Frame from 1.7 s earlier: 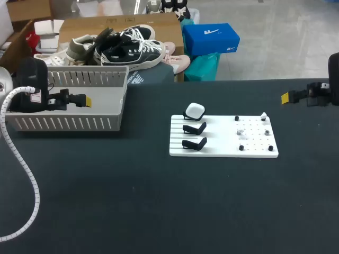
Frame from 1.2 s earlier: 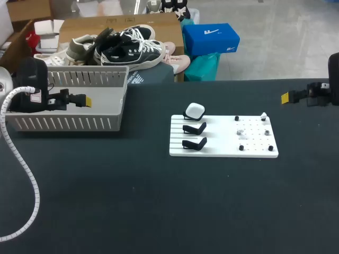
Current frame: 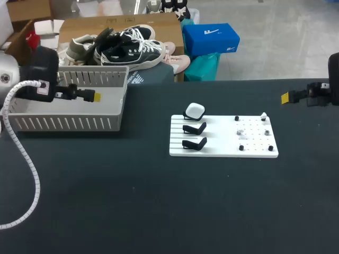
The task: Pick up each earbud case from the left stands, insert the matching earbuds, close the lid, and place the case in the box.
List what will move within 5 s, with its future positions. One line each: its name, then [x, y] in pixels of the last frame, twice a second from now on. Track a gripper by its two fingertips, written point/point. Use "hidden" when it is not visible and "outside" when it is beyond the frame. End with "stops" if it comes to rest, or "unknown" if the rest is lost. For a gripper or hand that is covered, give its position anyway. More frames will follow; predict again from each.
robot's left gripper: [75, 96]/[98, 99] [106, 76]/[120, 89] [133, 76]/[138, 97] [157, 90]/[159, 108] [171, 97]/[172, 115] [177, 100]/[178, 113] [182, 104]/[183, 117] [186, 106]/[187, 116] [189, 107]/[189, 115] [191, 107]/[191, 115] [192, 108]/[193, 116]

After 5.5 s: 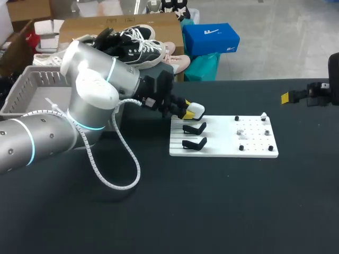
white earbud case: [195, 111] [194, 106] [194, 101] [192, 102] [190, 104] [189, 104] [194, 109] [198, 113] stops
robot's left gripper: [193, 109]/[193, 116] [192, 108]/[192, 113] [192, 101]/[192, 106] [191, 102]/[190, 108] [187, 104]/[187, 110] [187, 104]/[187, 111] [193, 108]/[194, 115] [197, 113]/[197, 119] stops
robot's right gripper: [284, 100]/[307, 102] [284, 100]/[307, 102] [284, 100]/[307, 102] [284, 100]/[307, 102] [284, 100]/[307, 102] [284, 100]/[307, 102] [284, 100]/[307, 102] [276, 105]/[298, 103] [248, 116]/[269, 109] [234, 123]/[254, 115] [223, 125]/[243, 117]

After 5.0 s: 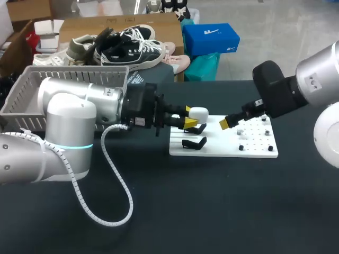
robot's right gripper: [223, 125]/[243, 117] [211, 126]/[232, 117] [205, 123]/[227, 114] [201, 119]/[224, 110] [201, 119]/[224, 110] [202, 118]/[224, 110] [201, 112]/[224, 104] [227, 100]/[250, 88] [260, 108]/[285, 92] [260, 114]/[285, 99] [261, 117]/[275, 109]

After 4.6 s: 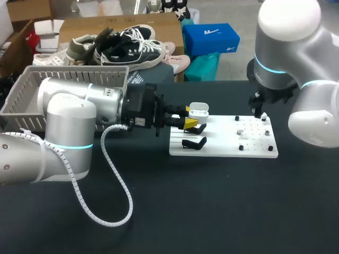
robot's right gripper: [260, 115]/[283, 100] [260, 118]/[275, 110] [261, 119]/[274, 113] [261, 119]/[272, 114] [262, 119]/[271, 115] [265, 119]/[269, 117] [264, 117]/[268, 115] [266, 105]/[270, 103] [251, 103]/[256, 100] [226, 117]/[230, 114] [226, 119]/[231, 116]

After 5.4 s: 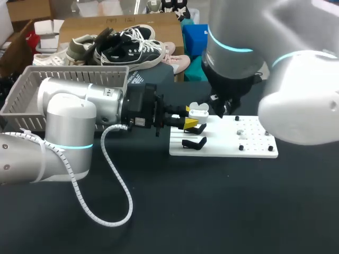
white earbud: [226, 109] [223, 110] [219, 110] [214, 109] [208, 107] [203, 105] [204, 107] [204, 108] [204, 109] stops
robot's right gripper: [223, 114]/[228, 112] [220, 115]/[226, 113] [218, 115]/[224, 115] [210, 112]/[216, 111] [206, 110]/[212, 109] [202, 107]/[207, 106] [203, 109]/[209, 108] [203, 110]/[209, 109] [203, 111]/[209, 110] [203, 112]/[209, 111] [201, 113]/[208, 112]

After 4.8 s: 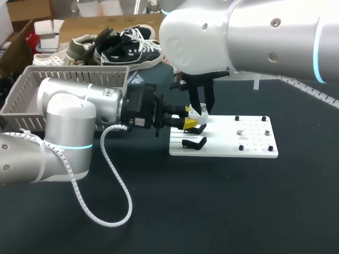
robot's right gripper: [202, 113]/[208, 111] [198, 114]/[209, 111] [199, 101]/[214, 99] [219, 100]/[239, 100] [232, 107]/[255, 109] [236, 117]/[259, 123] [237, 125]/[251, 130] [236, 127]/[250, 132] [236, 130]/[247, 134] [237, 130]/[246, 133] [239, 132]/[244, 133]

